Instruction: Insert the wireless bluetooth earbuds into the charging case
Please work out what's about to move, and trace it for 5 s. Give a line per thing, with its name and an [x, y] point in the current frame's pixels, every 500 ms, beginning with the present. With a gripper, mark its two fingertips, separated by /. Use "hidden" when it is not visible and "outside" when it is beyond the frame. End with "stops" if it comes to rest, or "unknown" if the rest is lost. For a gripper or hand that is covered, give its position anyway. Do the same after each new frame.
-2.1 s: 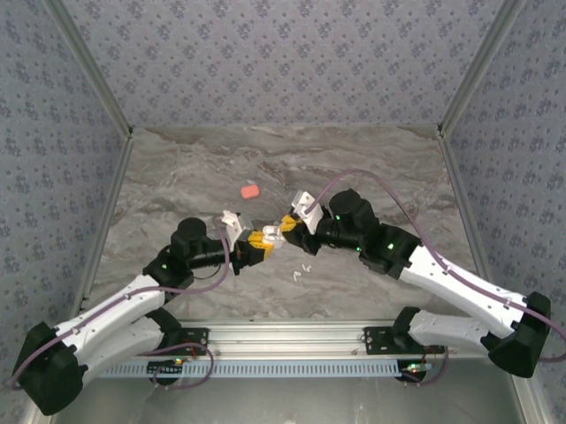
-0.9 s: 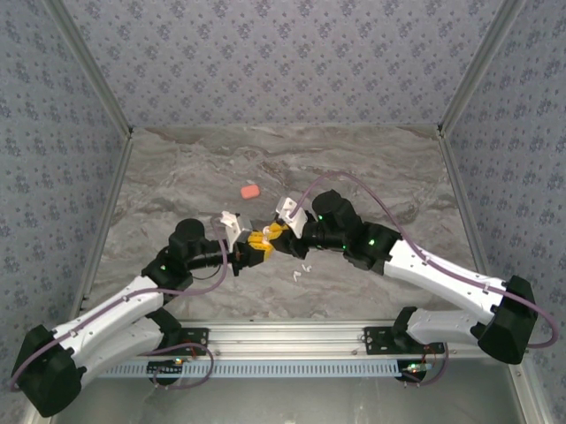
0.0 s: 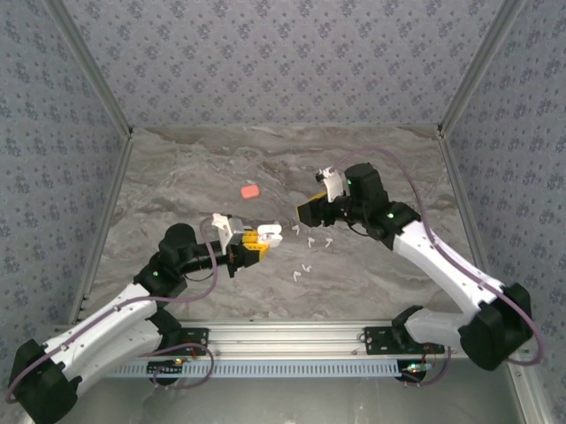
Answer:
white earbud: [296, 229] [296, 229] [296, 229] hidden hidden [299, 209] [289, 215] [281, 222] [279, 227] stops
robot's right gripper: [296, 210]/[310, 202] [295, 218]/[308, 215] [293, 224]/[303, 221] [293, 228]/[300, 226] [296, 225]/[300, 224] [301, 211]/[305, 208] [289, 217]/[293, 212] [281, 224]/[284, 219] [280, 230]/[283, 224] [278, 236]/[282, 227] [283, 232]/[293, 212]

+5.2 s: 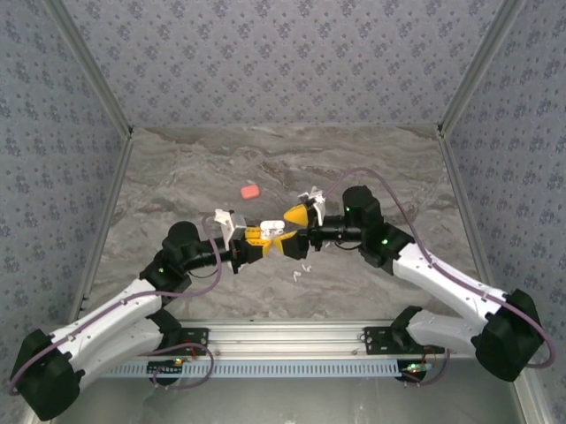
white charging case: [272, 231] [273, 232] [273, 232] [273, 232] [275, 235] [279, 224] [278, 201] stops
robot's left gripper: [269, 236]/[271, 241] [270, 237]/[272, 242] [270, 237]/[272, 242] [270, 237]/[272, 242] [271, 238]/[273, 243] [274, 226]/[277, 229] [276, 203]/[280, 203] [272, 197]/[279, 197] [262, 192]/[276, 192] [222, 195]/[243, 194] [190, 213]/[213, 205]
robot's right gripper: [274, 240]/[285, 218] [274, 245]/[280, 221] [276, 244]/[285, 220] [272, 246]/[279, 226] [278, 249]/[283, 228] [308, 214]/[334, 202] [318, 214]/[347, 207] [322, 218]/[350, 211] [321, 222]/[349, 216] [286, 240]/[307, 224] [254, 240]/[266, 219]

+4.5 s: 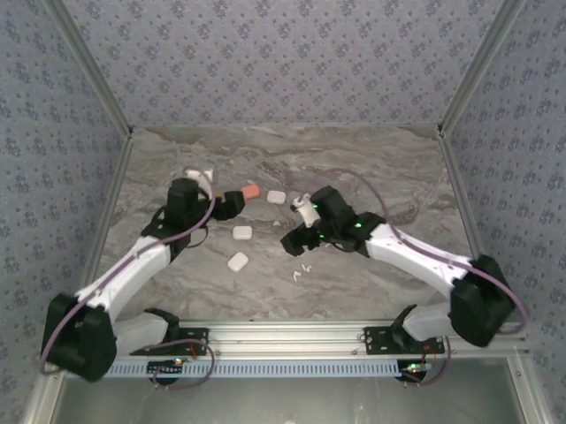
white charging case: [242, 232] [242, 232] [242, 233] [247, 235] [258, 228] [264, 218] [264, 217] [266, 215] [273, 217] stops
robot's left gripper: [221, 195]/[242, 194] [190, 213]/[213, 206] [191, 216]/[211, 209] [196, 215]/[209, 210] [214, 219]/[228, 216] [248, 216]/[256, 216] [262, 221]/[268, 222] [266, 219]/[268, 220] [273, 218]/[276, 221] stops
robot's right gripper: [285, 240]/[306, 224] [254, 240]/[266, 219] [243, 244]/[249, 228] [246, 241]/[249, 231] [266, 230]/[270, 219] [269, 228]/[273, 215] [268, 225]/[272, 212] [271, 229]/[278, 210] [283, 217]/[293, 201] [282, 218]/[291, 205] [283, 204]/[293, 193]

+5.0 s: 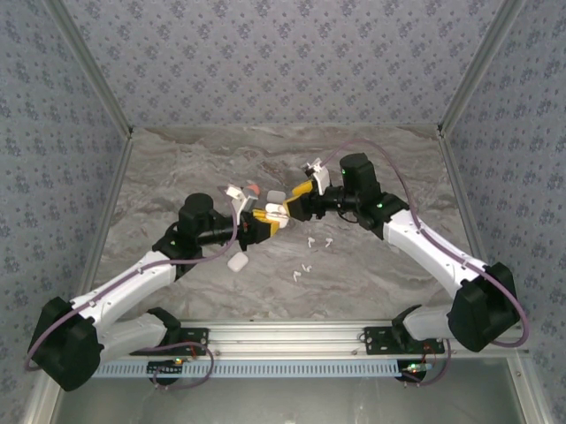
white charging case: [277, 216] [274, 219] [269, 221] [264, 222] [263, 222] [262, 223] [262, 223] [262, 223] [262, 223] [264, 225] [266, 227]
robot's left gripper: [275, 219]/[278, 223] [273, 222]/[275, 227] [265, 225]/[268, 230] stops
robot's right gripper: [283, 204]/[293, 193] [301, 199]/[312, 190] [309, 239]/[320, 234] [305, 266]/[318, 261] [295, 263]/[307, 258] [287, 267]/[297, 262] [290, 273]/[299, 268] [290, 278]/[297, 274] [290, 278]/[298, 273] [291, 277]/[297, 273] [293, 259]/[297, 255]

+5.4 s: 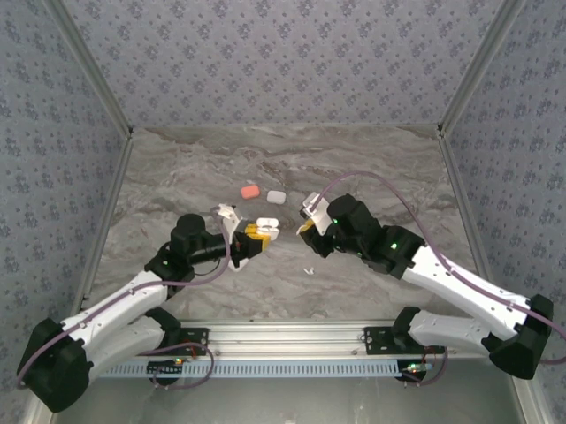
white earbud: [299, 231] [288, 232] [277, 233] [268, 234] [265, 233] [262, 232] stops
robot's left gripper: [266, 232]/[269, 237] [274, 237]/[276, 242] [275, 238]/[277, 243] [276, 239]/[278, 244] [276, 240]/[278, 245] [267, 235]/[269, 241] [262, 231]/[265, 237] stops
robot's right gripper: [303, 230]/[307, 226] [287, 229]/[290, 224] [277, 231]/[280, 225] [272, 235]/[275, 229] [270, 241]/[275, 226] [302, 228]/[315, 218] [309, 269]/[327, 262] [310, 271]/[324, 266] [320, 265]/[333, 261] [315, 262]/[328, 258] [315, 265]/[325, 261]

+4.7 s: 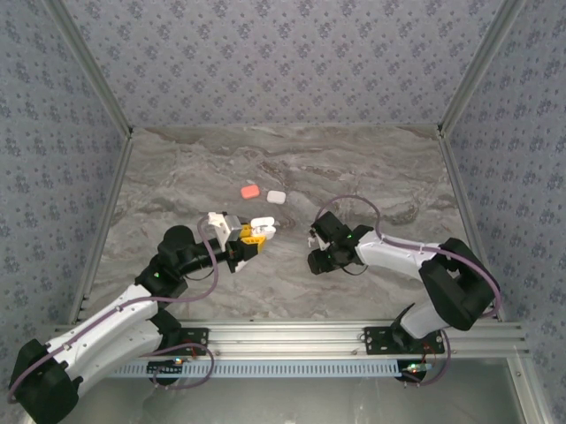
robot's right gripper: [315, 265]/[327, 261] [316, 264]/[325, 261] [312, 248]/[319, 246] [301, 214]/[307, 211] [278, 215]/[284, 211] [273, 219]/[279, 216] [274, 222]/[281, 218] [271, 225]/[285, 217] [269, 222]/[287, 210] [264, 232]/[277, 220] [272, 236]/[291, 220]

